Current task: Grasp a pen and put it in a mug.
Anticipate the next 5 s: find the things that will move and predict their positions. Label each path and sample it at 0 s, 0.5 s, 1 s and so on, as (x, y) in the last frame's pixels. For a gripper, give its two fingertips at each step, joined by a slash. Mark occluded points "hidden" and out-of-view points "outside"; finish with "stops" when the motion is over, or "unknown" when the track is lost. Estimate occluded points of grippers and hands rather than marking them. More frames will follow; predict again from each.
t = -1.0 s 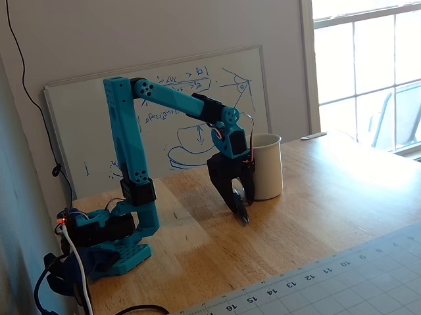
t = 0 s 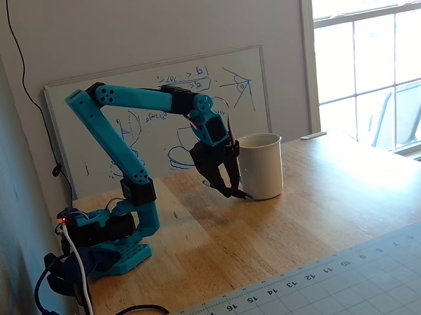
dark blue pen: (227, 190) (231, 148) (237, 100) (245, 94) (243, 102) (243, 113) (251, 140) (255, 156) stops
gripper: (231, 196)/(234, 194) (235, 153)/(237, 149) (239, 108)/(241, 105) (248, 102)/(251, 100) (244, 115)/(247, 114) (243, 115)/(246, 114) (243, 116)/(252, 113) (231, 142)/(239, 133) (206, 190)/(212, 183) (207, 202)/(209, 201) (209, 213)/(210, 212)

